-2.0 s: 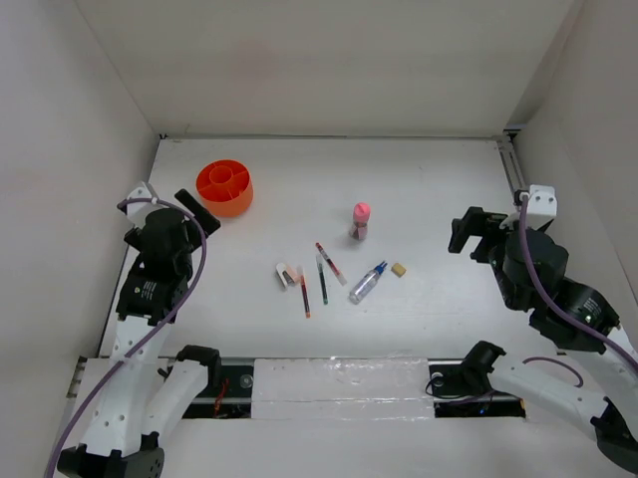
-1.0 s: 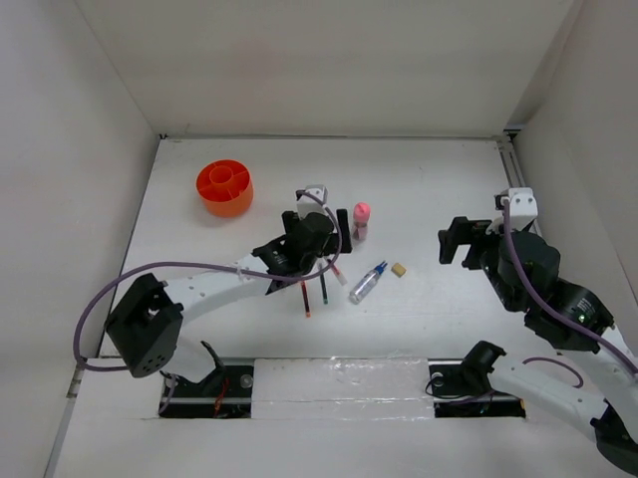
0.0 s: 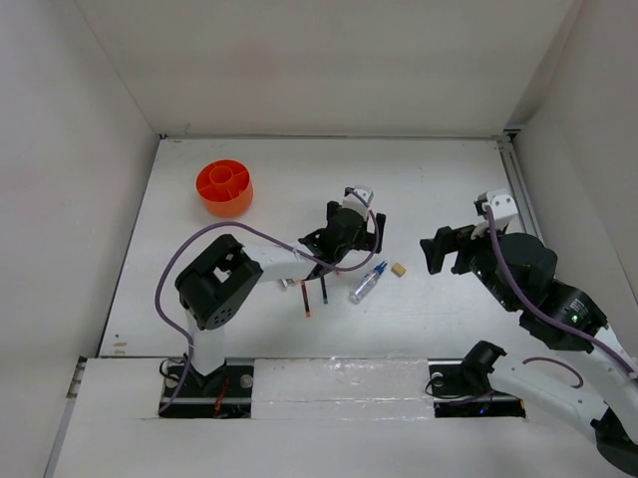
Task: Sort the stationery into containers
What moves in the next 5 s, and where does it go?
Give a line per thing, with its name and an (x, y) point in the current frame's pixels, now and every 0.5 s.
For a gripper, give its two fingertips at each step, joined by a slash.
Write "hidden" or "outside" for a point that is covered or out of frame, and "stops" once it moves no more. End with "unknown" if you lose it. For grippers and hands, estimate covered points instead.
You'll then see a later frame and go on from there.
pink-capped tube: hidden (361, 220) (361, 220) hidden hidden hidden (218, 158) (220, 155) (219, 158) (219, 162) (220, 166)
robot's left gripper: (349, 223)/(381, 232) (341, 216)/(374, 223) (348, 216)/(370, 221) (355, 210)/(367, 213) (343, 160)/(357, 160) (200, 96)/(213, 89) (206, 157)/(218, 150) (208, 153)/(219, 146) (205, 156)/(216, 149) (206, 157)/(218, 150) (207, 161)/(218, 155)
robot's right gripper: (422, 239)/(462, 228) (418, 240)/(457, 227) (418, 240)/(457, 227) (417, 240)/(455, 227) (424, 240)/(463, 227) (405, 244)/(439, 228) (391, 247)/(423, 229) stops

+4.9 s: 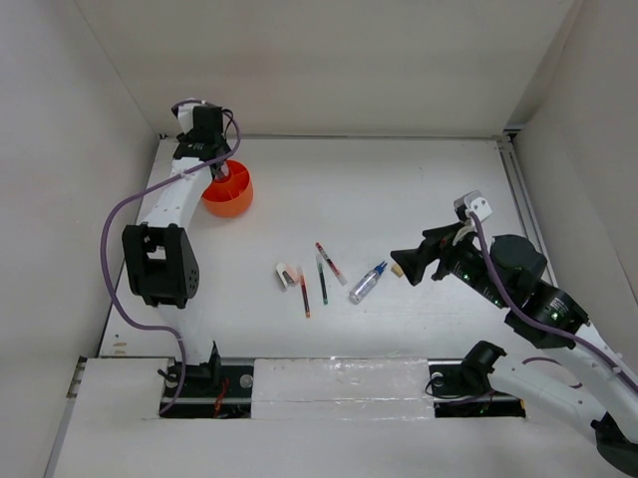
robot's left gripper: (206, 160)/(218, 153) (207, 164)/(219, 157) (198, 168)/(229, 151) (243, 159)/(280, 143) (255, 231)/(290, 217) (257, 257)/(290, 242) (257, 256)/(290, 239) (221, 250)/(253, 227) (191, 245)/(222, 216) stops
robot's right gripper: (392, 251)/(422, 231) (391, 251)/(422, 232) (390, 251)/(421, 232) (392, 246)/(426, 231) (399, 241)/(434, 227) (380, 250)/(412, 233) (361, 255)/(388, 239) (305, 273)/(328, 255) (280, 282)/(301, 265) (278, 286)/(294, 271) (279, 287)/(287, 279)

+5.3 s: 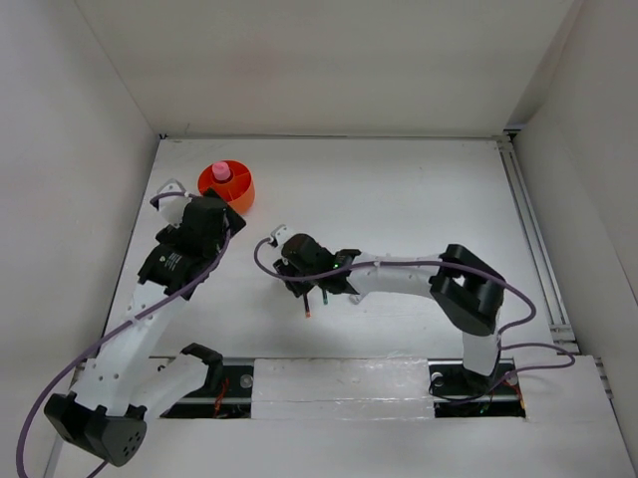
small pink and white stapler: hidden (299, 227) (302, 227) (302, 226) hidden hidden hidden hidden (204, 161) (206, 172) (207, 179)
robot's left gripper: (200, 242)/(232, 216) (263, 227)/(290, 213) (286, 222)/(303, 216) (297, 218)/(302, 216) (273, 202)/(280, 198) (172, 157)/(180, 151) (173, 139)/(181, 137) (195, 140)/(203, 140) (200, 150)/(207, 150) (200, 157)/(207, 157) (200, 161)/(208, 160)
robot's right gripper: (288, 285)/(297, 277) (299, 238)/(308, 230) (297, 237)/(306, 228) (300, 237)/(308, 229) (297, 243)/(321, 219) (316, 248)/(338, 221) (317, 269)/(335, 238) (314, 276)/(331, 245) (315, 278)/(331, 247) stops

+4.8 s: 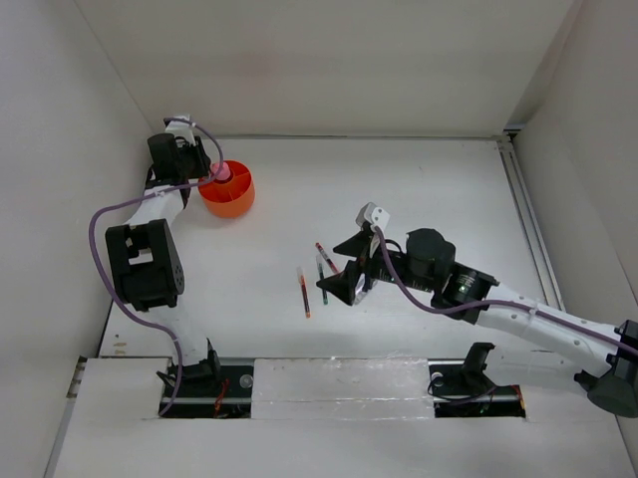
yellow eraser: hidden hidden hidden (399, 270) (399, 270) (399, 270) (399, 270) hidden hidden (384, 235) (352, 227)
robot's left gripper: (200, 160)/(207, 160) (195, 160)/(212, 159) (176, 153)/(206, 148) (112, 98)/(153, 76) (194, 139)/(225, 121) (233, 207)/(264, 196) (221, 219)/(255, 207) (220, 219)/(254, 207) (219, 218)/(253, 207) (247, 211)/(275, 206) (313, 218)/(325, 217)
robot's right gripper: (316, 282)/(332, 250) (318, 282)/(334, 250) (315, 279)/(334, 249) (358, 239)/(391, 230) (389, 254)/(420, 252) (395, 267)/(418, 265) (391, 266)/(412, 263) (392, 272)/(408, 268) (396, 272)/(404, 270) (396, 257)/(404, 255) (353, 231)/(360, 228)

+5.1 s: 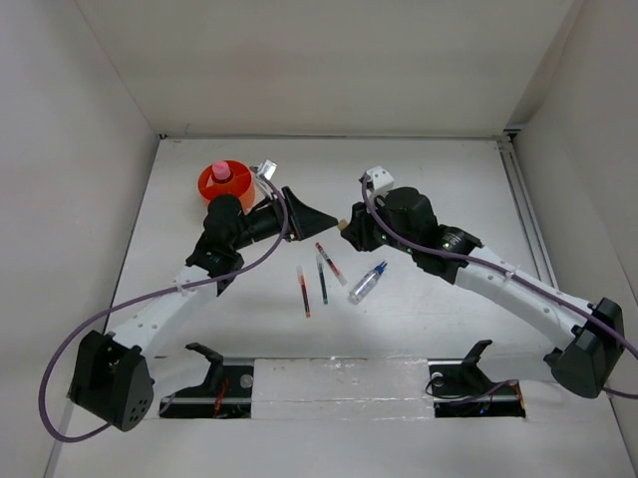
yellow eraser: (343, 225) (336, 224) (329, 226) (329, 221) (330, 216) hidden hidden hidden hidden hidden hidden
robot's left gripper: (323, 218)/(336, 218) (324, 214)/(335, 212) (326, 214)/(333, 213) (327, 215)/(332, 214) (328, 214)/(330, 214) (327, 214)/(329, 214) (296, 153)/(300, 151) (266, 151)/(269, 149) (241, 148)/(244, 146) (236, 155)/(239, 153) (235, 162)/(238, 160)
robot's right gripper: (344, 231)/(351, 228) (336, 232)/(343, 227) (329, 233)/(336, 229) (326, 229)/(333, 224) (327, 223)/(334, 218) (318, 227)/(344, 210) (330, 229)/(360, 209) (346, 237)/(376, 216) (338, 243)/(367, 222) stops

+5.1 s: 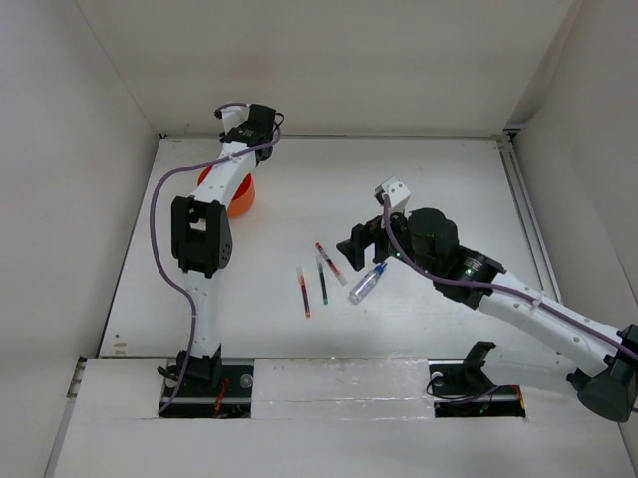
robot's left gripper: (235, 163)/(238, 161) (230, 167)/(243, 160) (231, 156)/(258, 144) (252, 154)/(288, 139) (282, 247)/(319, 238) (287, 275)/(317, 268) (292, 282)/(309, 279) (302, 281)/(305, 280) (295, 278)/(297, 278) (260, 202)/(262, 201) (184, 163)/(186, 162)
robot's right gripper: (338, 244)/(366, 223) (338, 245)/(366, 225) (338, 245)/(366, 225) (356, 240)/(389, 222) (370, 236)/(405, 219) (368, 243)/(402, 225) (369, 246)/(402, 227) (372, 246)/(405, 227) (370, 245)/(403, 227) (369, 245)/(401, 225) (366, 251)/(396, 229)

